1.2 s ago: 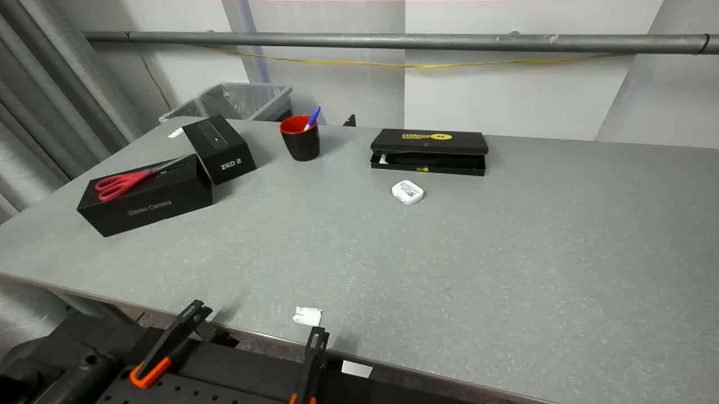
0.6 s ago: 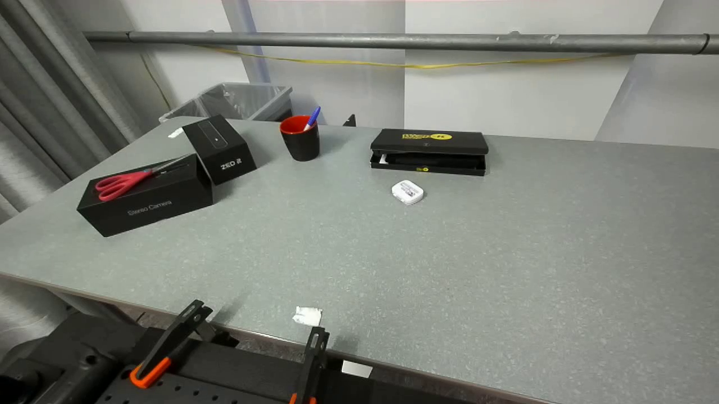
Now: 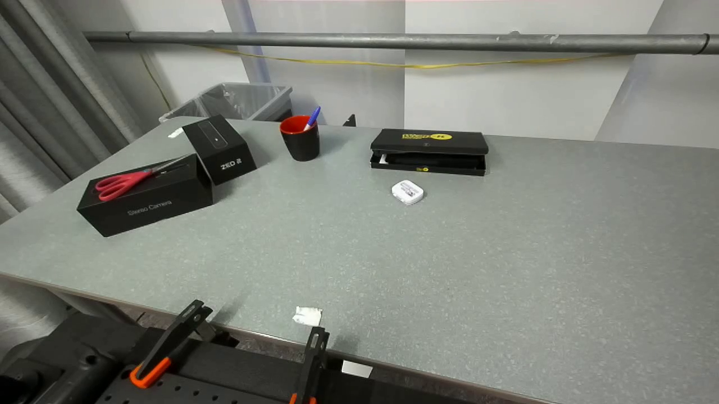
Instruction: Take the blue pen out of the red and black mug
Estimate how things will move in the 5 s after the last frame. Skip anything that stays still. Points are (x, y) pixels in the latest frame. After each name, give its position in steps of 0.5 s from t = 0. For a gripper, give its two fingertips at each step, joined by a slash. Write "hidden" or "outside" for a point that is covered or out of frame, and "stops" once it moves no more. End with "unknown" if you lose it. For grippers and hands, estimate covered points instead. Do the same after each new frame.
blue-capped pen: (308, 128) (308, 128) (308, 128) (308, 128) (308, 128) (308, 128) (308, 128) (308, 128) (307, 126) (307, 125) (302, 99)
robot gripper: outside (257, 21)/(306, 0) (262, 39)/(308, 22) (270, 64)/(312, 52) (281, 84)/(317, 80) (288, 89)/(319, 88) (302, 95)/(329, 95) (305, 107)/(327, 110) (309, 106)/(324, 107) (313, 106)/(321, 104) (308, 77)/(315, 75)

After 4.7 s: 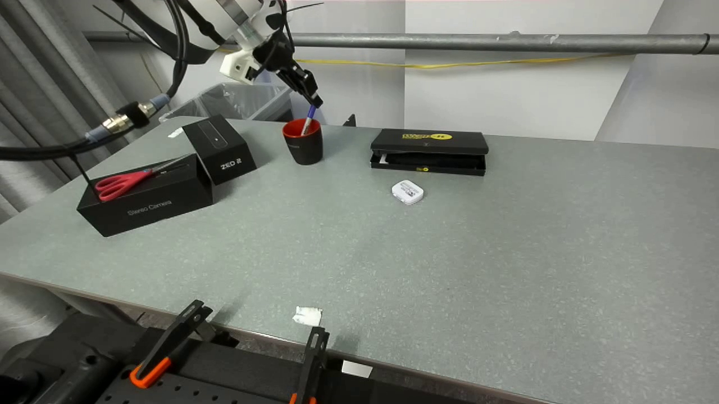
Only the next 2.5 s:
blue-capped pen: (307, 125) (299, 87) (307, 130) (332, 185) (343, 200) (345, 200)
robot gripper: (315, 105)/(320, 103) (305, 63)/(312, 61) (314, 105)/(323, 103) (338, 158)/(347, 155) (339, 160)/(359, 159) (330, 149)/(362, 148)

